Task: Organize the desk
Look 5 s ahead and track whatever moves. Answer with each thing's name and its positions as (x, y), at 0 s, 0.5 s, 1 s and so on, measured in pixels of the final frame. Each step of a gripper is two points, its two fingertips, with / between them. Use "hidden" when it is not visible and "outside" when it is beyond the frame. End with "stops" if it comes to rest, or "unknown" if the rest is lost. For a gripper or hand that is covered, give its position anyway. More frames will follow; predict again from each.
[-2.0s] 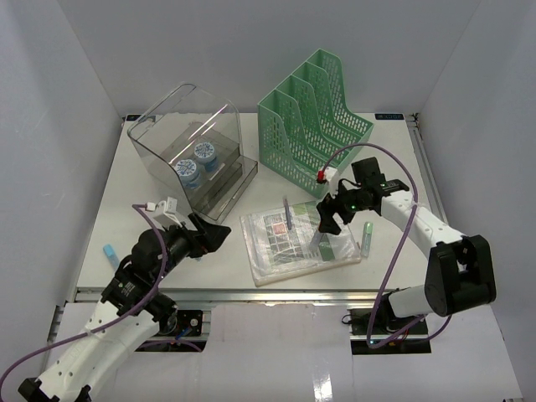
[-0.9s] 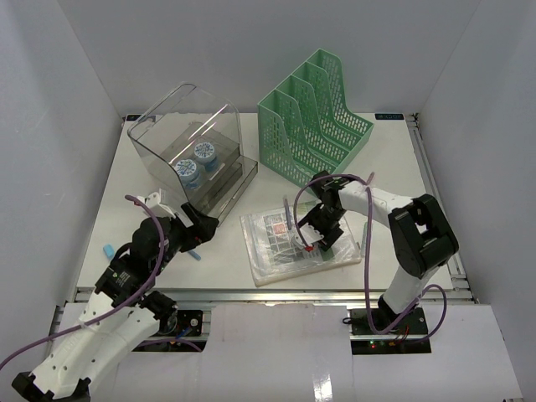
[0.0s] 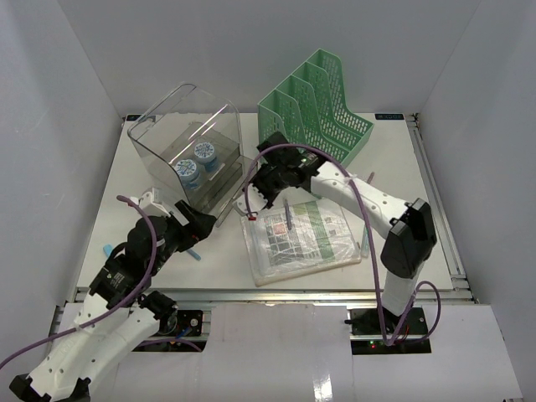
blue highlighter: (112, 259) (112, 259) (112, 259) hidden hidden hidden hidden (124, 250) (131, 249) (137, 244) (142, 241)
robot's left gripper: (193, 228)/(214, 217) (186, 230)/(207, 218) (187, 223)/(213, 212) (150, 218)/(169, 197) (122, 248)/(135, 222) (113, 262)/(126, 239) (102, 265)/(118, 242) (115, 254)/(124, 239) (124, 248)/(130, 237) (128, 242)/(135, 232) (134, 234)/(140, 230)
robot's right gripper: (257, 191)/(251, 185) (231, 186)/(219, 172) (254, 185)/(247, 155) (300, 231)/(298, 200) (307, 235)/(306, 206) (310, 235)/(309, 207) (313, 234)/(312, 206) (313, 235)/(313, 207) (316, 232)/(316, 205) stops

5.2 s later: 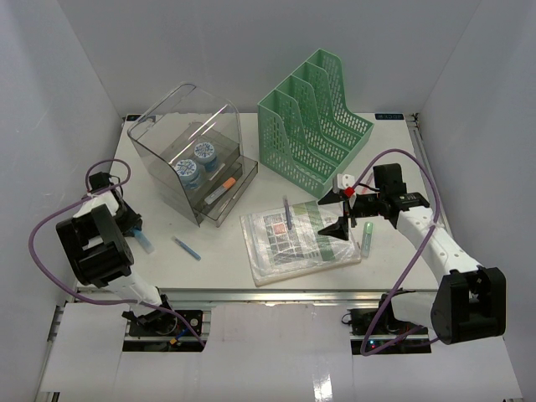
blue highlighter: (143, 240) (146, 225) (141, 199) (136, 164) (178, 141) (260, 159) hidden hidden (224, 198) stops
robot's left gripper: (135, 234)/(140, 229) (142, 223)/(147, 217) (136, 205)/(139, 199) (111, 146)/(115, 140) (180, 127)/(185, 124) (255, 161)/(263, 163) (232, 172)/(239, 176) (221, 169)/(240, 181) (228, 172)/(257, 180) (224, 214)/(247, 219) (210, 216)/(233, 221)
robot's right gripper: (317, 231)/(317, 204) (319, 230)/(320, 201) (320, 231)/(321, 202) (320, 231)/(320, 203) (320, 232)/(320, 205) (324, 229)/(326, 203) (326, 228)/(329, 202) (328, 227)/(331, 201) (347, 220)/(363, 201) (353, 226)/(377, 221) (361, 233)/(374, 232)

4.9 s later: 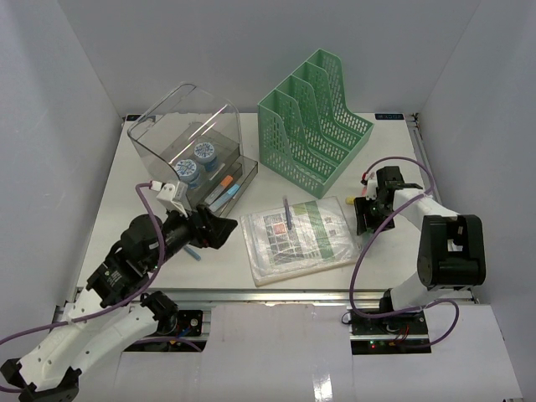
green highlighter: (367, 239) (372, 238) (331, 211) hidden hidden (224, 205) stops
robot's left gripper: (213, 215)/(236, 220) (210, 217)/(233, 221) (202, 208)/(223, 214) (165, 209)/(182, 216) (159, 212)/(175, 217) (178, 217)/(196, 221) (199, 223)/(217, 227) (200, 228)/(217, 232) stops
robot's right gripper: (358, 233)/(375, 232) (366, 232)/(373, 232) (333, 200)/(337, 194) (239, 182)/(235, 175) (224, 206)/(210, 191) (242, 178)/(239, 148) (353, 206)/(372, 192) (370, 205)/(373, 184) (368, 212)/(369, 193) (366, 211)/(366, 200) (366, 213)/(366, 208)

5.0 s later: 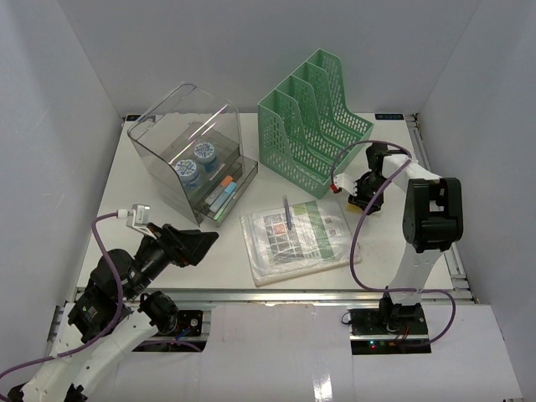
clear plastic drawer: (219, 186) (219, 186) (219, 186) (219, 186) (218, 185) (218, 184) (203, 173) (201, 171) (201, 171) (199, 170) (193, 168)
robot's left gripper: (202, 230)/(218, 232) (202, 231)/(219, 233) (177, 237)/(190, 239) (191, 231)/(209, 233) (252, 210)/(257, 211) (246, 202)/(249, 205) (222, 180)/(240, 192) (226, 185)/(237, 191) (223, 185)/(230, 189) (222, 181)/(229, 185) (219, 180)/(221, 182)
robot's right gripper: (366, 213)/(366, 207) (289, 196)/(285, 189) (227, 180)/(223, 174) (242, 190)/(233, 170) (314, 220)/(314, 217) (323, 215)/(323, 212) stops

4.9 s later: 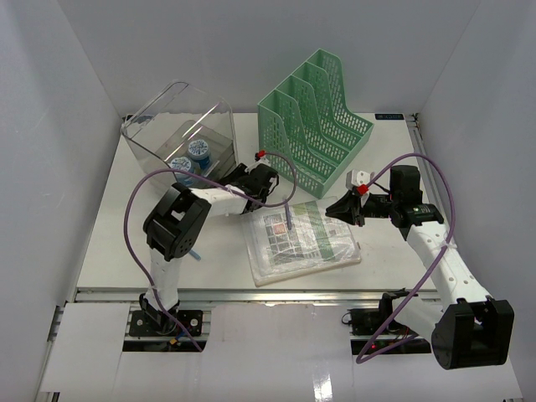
thin blue pen: (187, 248) (187, 248) (187, 248) (187, 248) (187, 248) hidden hidden (187, 249) (192, 252) (181, 219) (204, 200)
robot's left gripper: (219, 180)/(224, 183) (219, 180)/(220, 181) (229, 187)/(230, 187) (229, 195)/(247, 205) (229, 209)/(244, 208) (191, 269)/(205, 255) (172, 260)/(186, 243) (182, 253)/(188, 246) (193, 252)/(194, 251) (176, 224)/(177, 223) (213, 195)/(214, 195)

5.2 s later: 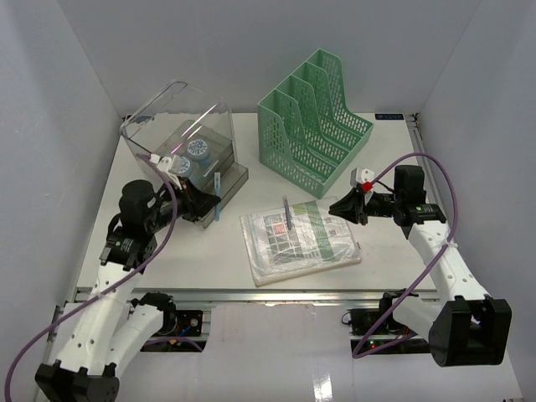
thin pink pen: hidden hidden hidden (367, 185) hidden (367, 185) (370, 185) (366, 191) (346, 208) (325, 224) (326, 231)
robot's left gripper: (218, 197)/(220, 198) (221, 205)/(223, 206) (215, 195)/(219, 198) (221, 188)/(238, 197) (230, 217)/(250, 221) (221, 224)/(239, 227) (219, 231)/(236, 232) (224, 234)/(240, 234) (256, 237)/(270, 237) (300, 214)/(314, 219) (316, 211)/(322, 215)
robot's right gripper: (328, 211)/(329, 207) (329, 211)/(330, 207) (329, 211)/(330, 206) (330, 213)/(334, 199) (352, 183)/(378, 183) (362, 178)/(381, 182) (367, 182)/(375, 184) (373, 182)/(374, 183) (343, 199)/(344, 199) (319, 227)/(319, 225) (319, 227)/(319, 226)

